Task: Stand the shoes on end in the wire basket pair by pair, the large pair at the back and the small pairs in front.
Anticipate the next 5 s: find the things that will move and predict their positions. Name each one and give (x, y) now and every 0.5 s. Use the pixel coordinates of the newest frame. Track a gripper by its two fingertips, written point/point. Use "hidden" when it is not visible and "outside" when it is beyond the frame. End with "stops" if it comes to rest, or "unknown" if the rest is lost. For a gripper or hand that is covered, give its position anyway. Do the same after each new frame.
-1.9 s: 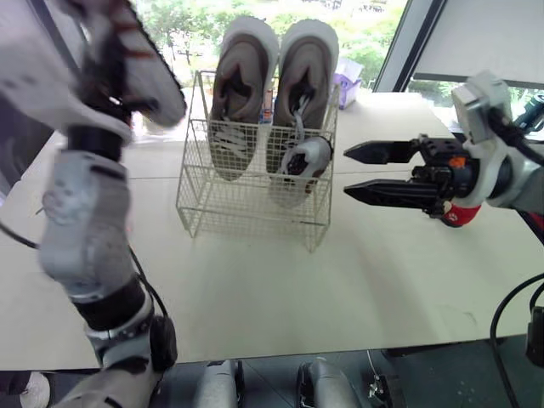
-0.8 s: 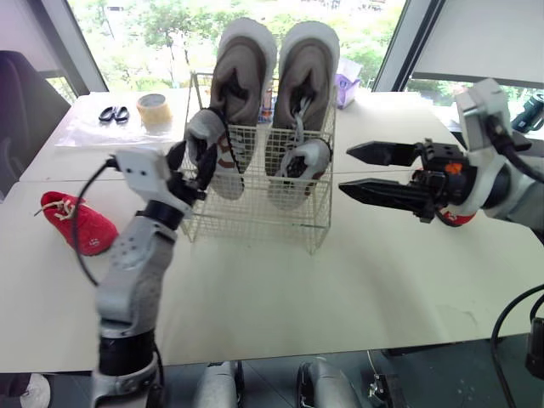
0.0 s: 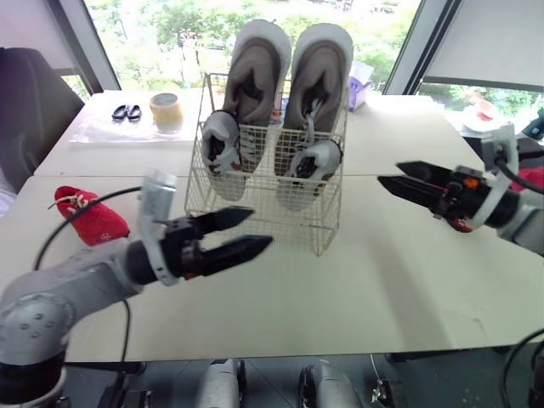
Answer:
small white and brown sneaker: (224, 155) (220, 157) (220, 157) (218, 158) (212, 158) (211, 158) stops
small red shoe: (452, 201) (452, 199) (452, 199) (450, 198) (446, 196) (401, 137) (356, 79) (310, 20) (283, 11) (256, 2) (273, 8)
small red shoe: (92, 218) (91, 222) (91, 222) (89, 224) (85, 226) hidden hidden hidden hidden (74, 229) (74, 229)
left gripper: (255, 211)/(274, 240) (292, 231)/(319, 258) (292, 244)/(316, 275) (285, 245)/(310, 275) (256, 229)/(282, 257) (259, 156)/(275, 171) (262, 82)/(267, 86) (265, 8)/(259, 0) (246, 5)/(247, 0) (227, 1)/(235, 0) (240, 0)/(250, 0)
right gripper: (395, 165)/(377, 178) (493, 210)/(455, 215) (497, 225)/(459, 226) (477, 209)/(448, 214) (465, 202)/(453, 207) (430, 139)/(419, 148) (396, 76)/(384, 89) (361, 13)/(350, 30) (349, 7)/(338, 16) (336, 1)/(326, 3) (352, 0)/(341, 0)

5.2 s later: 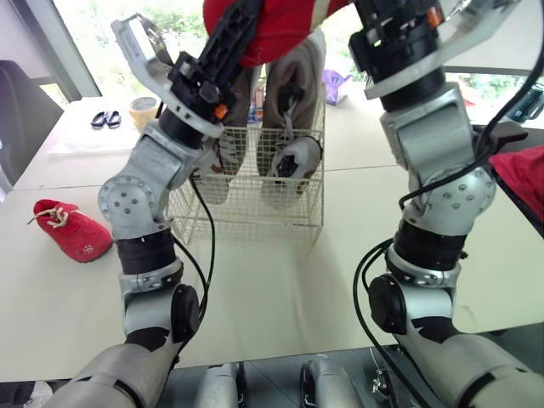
small red shoe: (285, 12) (338, 55) (312, 163) (295, 191) (277, 194) (263, 198) (261, 199) (263, 199) (271, 193) (283, 188) (295, 188)
left gripper: (249, 0)/(259, 0) (242, 106)/(268, 113) (220, 196)/(249, 208) (220, 213)/(247, 230) (204, 222)/(231, 241) (193, 219)/(218, 238) (200, 217)/(222, 239) (214, 216)/(235, 240) (229, 212)/(248, 235) (237, 208)/(254, 231) (240, 205)/(256, 228)
right gripper: (361, 0)/(350, 0) (360, 0)/(354, 7) (328, 144)/(321, 159) (311, 168)/(303, 195) (313, 159)/(304, 198) (307, 158)/(299, 202) (277, 164)/(260, 206) (263, 171)/(251, 198) (278, 170)/(273, 186) (297, 173)/(291, 189) (312, 182)/(305, 199)

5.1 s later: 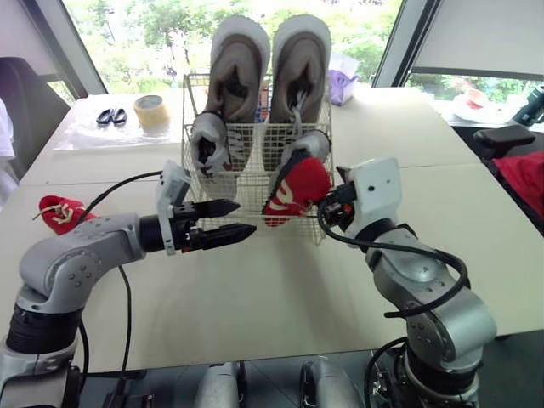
small red shoe: (298, 188) (293, 197) (275, 192) (262, 190) (273, 190) (306, 190) stops
small red shoe: (77, 227) (77, 227) (80, 226) (81, 226) (79, 227) (81, 226) (77, 227) (75, 226) (79, 224) (79, 216) (94, 195)
left gripper: (241, 205)/(257, 228) (241, 205)/(257, 228) (240, 204)/(257, 226) (236, 201)/(256, 222) (241, 197)/(259, 221) (235, 200)/(249, 229) outside outside (58, 215)/(44, 228) (66, 207)/(60, 216) (78, 185)/(75, 192)
right gripper: (314, 184)/(308, 201) (335, 173)/(302, 211) (320, 180)/(291, 218) (317, 187)/(289, 223) (320, 192)/(292, 224) (332, 197)/(304, 228) (360, 166)/(361, 213) (371, 159)/(391, 218) (364, 177)/(383, 237) (365, 173)/(379, 232) (367, 170)/(378, 222)

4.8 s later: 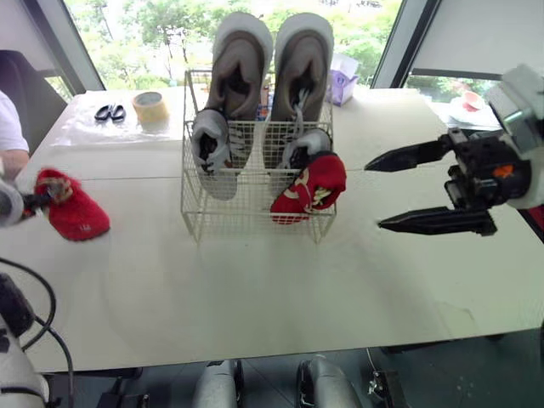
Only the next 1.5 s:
small red shoe: (72, 206) (127, 179) (182, 152) (215, 136)
left gripper: (58, 196)/(53, 204) (107, 168)/(108, 175) (157, 141)/(163, 146) (186, 124)/(196, 128)
right gripper: (364, 168)/(377, 224) (372, 172)/(380, 218) (381, 175)/(382, 211) (386, 177)/(383, 207)

